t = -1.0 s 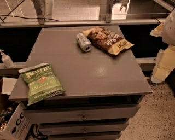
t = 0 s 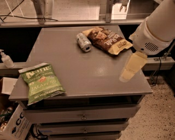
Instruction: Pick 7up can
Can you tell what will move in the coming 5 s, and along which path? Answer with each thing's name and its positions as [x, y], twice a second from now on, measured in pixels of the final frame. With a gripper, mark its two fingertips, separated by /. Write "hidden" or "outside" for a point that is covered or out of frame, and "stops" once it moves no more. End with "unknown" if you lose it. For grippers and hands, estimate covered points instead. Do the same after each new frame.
robot gripper: [122, 80]/[130, 38] [111, 79]/[122, 38] [100, 77]/[114, 39] [91, 75]/[107, 39] [84, 70]/[102, 38] [78, 65]/[97, 36] [73, 60]/[92, 35] [72, 59]/[90, 35] [72, 57]/[90, 37] [74, 54]/[89, 38] [77, 51]/[87, 42]

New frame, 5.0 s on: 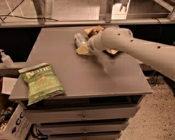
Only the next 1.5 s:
silver 7up can: [81, 42] [87, 39] [89, 37] [86, 40]
robot gripper: [77, 51]/[87, 42] [83, 48]/[93, 40] [85, 47]/[96, 38] [83, 50]/[93, 40]

